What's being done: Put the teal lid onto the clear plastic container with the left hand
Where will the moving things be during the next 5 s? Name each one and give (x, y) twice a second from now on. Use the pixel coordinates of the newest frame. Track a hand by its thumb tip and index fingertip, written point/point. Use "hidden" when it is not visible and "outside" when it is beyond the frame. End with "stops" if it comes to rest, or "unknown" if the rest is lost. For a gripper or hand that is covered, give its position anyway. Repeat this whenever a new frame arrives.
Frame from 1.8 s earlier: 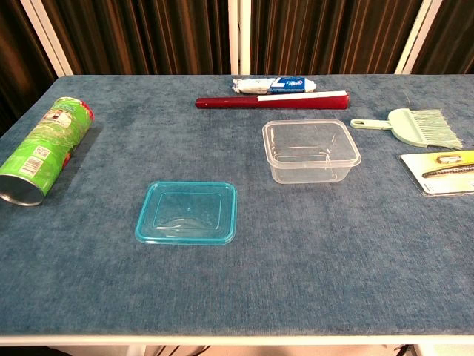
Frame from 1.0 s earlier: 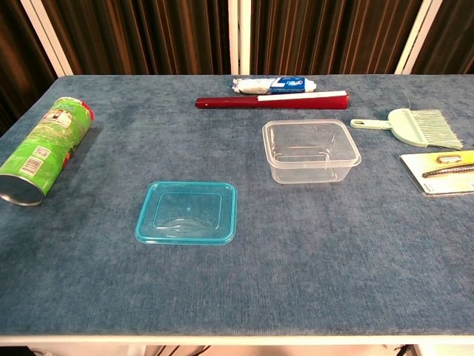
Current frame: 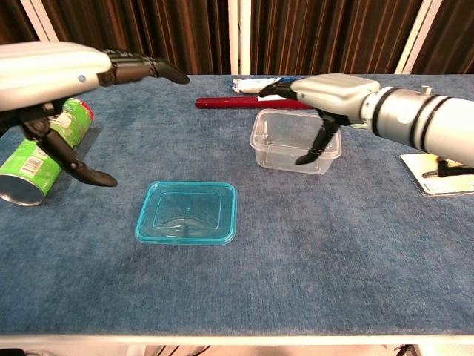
teal plastic lid: (188, 212) (188, 212) (188, 212) (188, 212) (187, 215) (186, 220) (185, 222) (183, 220) (201, 185) (241, 131) (303, 109)
left robot hand: (116, 183)/(188, 81) (149, 222)/(223, 129) (167, 255)/(234, 171) (172, 242)/(219, 175) (173, 238)/(212, 177) (175, 249)/(215, 180) (175, 258)/(215, 184) (169, 259)/(210, 186) (180, 221)/(231, 153) (212, 162)/(278, 101) (273, 133)/(340, 89)
right robot hand: (296, 162)/(259, 95) (297, 151)/(260, 80) (411, 131)/(380, 40) (461, 134)/(435, 33) (473, 141)/(457, 37) outside outside outside outside outside outside

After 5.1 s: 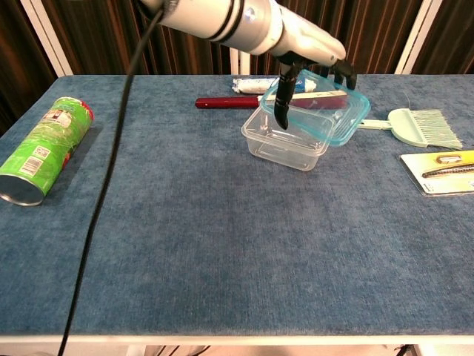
teal plastic lid: (315, 106) (295, 116) (292, 122) (292, 123) (291, 126) (288, 128) stops
left robot hand: (285, 128)/(352, 88) (271, 134)/(327, 102) (267, 141)/(322, 108) (270, 142)/(321, 109) (271, 144)/(321, 112) (271, 139)/(322, 103) (258, 139)/(306, 104) (248, 147)/(291, 114) (245, 149)/(288, 114) (233, 159)/(280, 120) (224, 173)/(271, 133)

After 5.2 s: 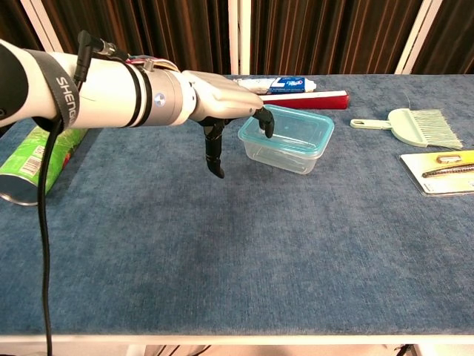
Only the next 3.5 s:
left robot hand: (222, 177)/(269, 136) (254, 169)/(305, 124) (260, 188)/(311, 144) (259, 194)/(311, 150) (258, 198)/(309, 154) (223, 150)/(264, 93) (93, 95)/(111, 27) outside

